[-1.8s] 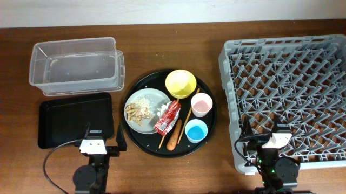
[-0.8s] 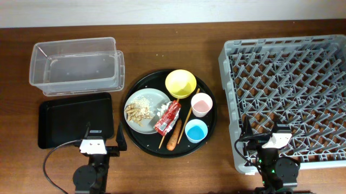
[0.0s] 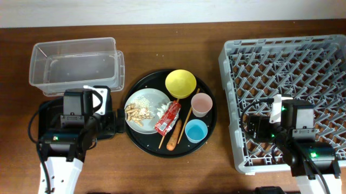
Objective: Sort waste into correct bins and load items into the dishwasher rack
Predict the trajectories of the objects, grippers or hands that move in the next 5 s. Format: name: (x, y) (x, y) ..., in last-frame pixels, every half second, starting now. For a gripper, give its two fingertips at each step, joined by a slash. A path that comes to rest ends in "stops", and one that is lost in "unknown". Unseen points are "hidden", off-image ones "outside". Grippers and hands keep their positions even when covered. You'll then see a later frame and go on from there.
red snack wrapper: (168, 118) (169, 118) (133, 70) (112, 62) (111, 64) (110, 65) stops
crumpled white tissue: (163, 111) (163, 111) (163, 111) (163, 111) (135, 94) (107, 77) (95, 70) stops
blue cup: (196, 131) (196, 131) (196, 131) (196, 131) (196, 131) (196, 131) (190, 122) (180, 106) (170, 91) (191, 95) (205, 98)
robot's left gripper: (95, 116)/(124, 117) (154, 122)/(164, 125) (133, 86)/(133, 86) (107, 70)/(121, 70) (162, 114)/(164, 114) (89, 59)/(93, 58) (140, 96)/(155, 98) (182, 125)/(193, 131) (161, 90)/(161, 90) (188, 91)/(188, 91) (197, 95)/(197, 95)
robot's right gripper: (248, 120)/(278, 122) (248, 120)/(277, 121) (248, 120)/(277, 121) (248, 119)/(277, 121) (248, 119)/(277, 121) (248, 119)/(277, 121) (259, 125)/(288, 133) (271, 131)/(299, 145) (256, 107)/(280, 115) (208, 114)/(214, 92) (209, 114)/(210, 93)

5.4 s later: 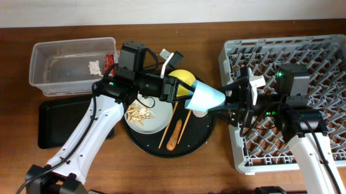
blue cup: (205, 98) (227, 98) (323, 115) (328, 130) stops
pink cup: (202, 105) (202, 105) (202, 105) (202, 105) (202, 105) (199, 106) (193, 100) (186, 88) (218, 92) (273, 99) (315, 108)
robot's left gripper: (197, 94)/(198, 94) (121, 98)/(138, 95) (105, 99)/(124, 94) (105, 101)/(124, 95) (159, 87)/(176, 91) (193, 103)/(195, 104) (168, 76)/(168, 76) (180, 84)/(180, 84) (179, 84)/(179, 84) (138, 86)/(145, 85) (108, 88)/(116, 86)
robot's right gripper: (210, 110)/(210, 96) (227, 104)/(238, 101) (321, 111)/(332, 121) (325, 113)/(341, 136) (265, 88)/(287, 97) (266, 92)/(290, 100) (239, 90)/(257, 88) (184, 107)/(190, 88) (183, 101)/(186, 85) (217, 90)/(226, 86) (314, 107)/(326, 115)

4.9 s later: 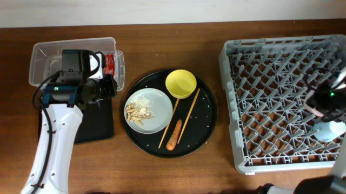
pink cup: (317, 105) (310, 120) hidden (308, 119) (308, 119) (308, 119) (308, 119) hidden (308, 119) stops
yellow bowl: (181, 84) (181, 84) (181, 84) (181, 84) (231, 79) (341, 62) (328, 69) hidden (303, 78) stops
wooden chopstick: (189, 116) (189, 116) (189, 116) (189, 116) (189, 116) (189, 116) (189, 116) (189, 116) (189, 116) (194, 113) (208, 105)
robot's left gripper: (108, 87)/(116, 85) (108, 88)/(116, 87) (104, 92)/(120, 89) (104, 94)/(120, 91) (104, 94)/(120, 91) (104, 94)/(120, 91) (104, 94)/(120, 91) (102, 95)/(122, 91) stops
robot's right gripper: (310, 103)/(323, 110) (302, 110)/(326, 125) (222, 75)/(242, 74) (194, 83)/(200, 83) (218, 68)/(218, 68) outside (316, 78)/(320, 78) (257, 81)/(274, 84) (178, 107)/(201, 111) (185, 115)/(196, 117) (206, 104)/(206, 104)

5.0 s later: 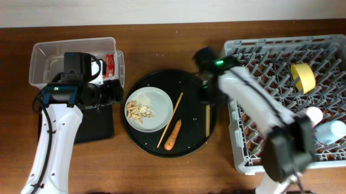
wooden chopstick: (208, 105) (243, 105) stops
orange carrot: (173, 135) (173, 135) (173, 135) (174, 136) (175, 136) (150, 120) (97, 104) (62, 122) stops
robot's left gripper: (101, 97)/(123, 92) (101, 97)/(123, 92) (136, 103)/(157, 107) (170, 130)/(187, 141) (174, 135)/(181, 139) (176, 120)/(180, 122) (65, 101)/(70, 99) (53, 127)/(67, 115) (73, 113)/(90, 103) stops
robot's right gripper: (206, 104)/(206, 104) (241, 103)/(246, 103) (235, 99)/(262, 101) (255, 100)/(284, 108) (255, 100)/(284, 108) (256, 101)/(284, 108) (256, 101)/(284, 108) (256, 101)/(284, 108) (189, 110)/(215, 108) (153, 138)/(179, 134) (164, 138)/(188, 136)

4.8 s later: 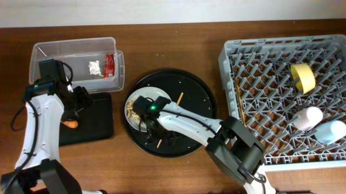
blue cup: (330, 132) (330, 132) (330, 132) (330, 132) (330, 132) (330, 132) (331, 131) (331, 131) (337, 130) (343, 130) (343, 130)
pink cup: (308, 119) (308, 119) (308, 119) (308, 119) (308, 119) (308, 119) (310, 118) (310, 118) (317, 117) (324, 116) (324, 116)
yellow bowl: (303, 78) (303, 78) (303, 78) (303, 78) (303, 78) (303, 78) (303, 78) (303, 78) (307, 77) (312, 78) (312, 78)
wooden chopstick: (241, 106) (241, 106) (241, 106) (241, 106) (241, 106) (241, 106) (242, 108) (243, 108) (249, 108) (256, 108) (256, 108)
wooden chopstick: (170, 120) (180, 121) (180, 121) (215, 102) (220, 101) (214, 108) (214, 108) (214, 108) (214, 108) (214, 108) (217, 107)
grey dishwasher rack: (292, 102) (292, 102) (292, 102) (292, 102) (292, 102) (292, 102) (293, 102) (293, 102) (298, 101) (306, 101) (306, 101)
robot's left gripper: (73, 113)/(90, 103) (73, 113)/(90, 103) (73, 114)/(90, 103) (73, 114)/(90, 103) (117, 105)/(135, 102) (114, 106)/(132, 103) (108, 108)/(126, 104) stops
robot's right gripper: (157, 139)/(181, 135) (174, 125)/(198, 124) (175, 124)/(190, 122) (202, 118)/(202, 118) (246, 101)/(249, 100) (217, 108)/(223, 107) (219, 121)/(226, 120) (211, 120)/(218, 118) (224, 109)/(233, 108) (217, 113)/(225, 111) (221, 118)/(225, 117)

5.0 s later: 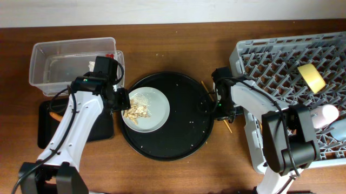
pink cup: (324, 116) (324, 116) (324, 116) hidden (298, 121) stops
wooden chopstick: (256, 108) (256, 108) (256, 108) (253, 108) (240, 108) (232, 108) stops
wooden chopstick: (217, 107) (242, 97) (256, 94) (251, 102) (239, 104) (232, 105) stops
orange carrot: (64, 120) (64, 120) (64, 120) (64, 120) (64, 120) (64, 120) (64, 120) (57, 119) (53, 119) stops
pale grey plate: (145, 110) (145, 110) (145, 110) (145, 110) (145, 110) (145, 110) (145, 110) (116, 111) (83, 108) (124, 104) (159, 108)
rice and peanut shell scraps: (137, 109) (137, 109) (137, 109) (137, 109) (137, 109) (137, 109) (136, 109) (108, 114) (79, 120) stops
rectangular black tray: (76, 120) (76, 120) (76, 120) (76, 120) (76, 120) (76, 120) (76, 120) (67, 121) (61, 122) stops
grey dishwasher rack: (306, 101) (306, 101) (306, 101) (303, 102) (290, 103) (283, 104) stops
robot's left gripper: (107, 108)/(126, 105) (107, 108)/(126, 105) (107, 108)/(126, 105) (107, 108)/(126, 105) (107, 108)/(126, 105) (147, 98)/(165, 101) (167, 114)/(169, 115) (147, 109)/(147, 109) (89, 96)/(89, 96) (100, 93)/(100, 93) (179, 110)/(182, 112)
robot's right gripper: (221, 118)/(225, 117) (227, 116)/(227, 116) (260, 105)/(260, 105) (257, 99)/(257, 99) (229, 104)/(229, 104) (232, 102)/(257, 100) (232, 102)/(257, 100) (232, 102)/(257, 100) (233, 103)/(258, 100) stops

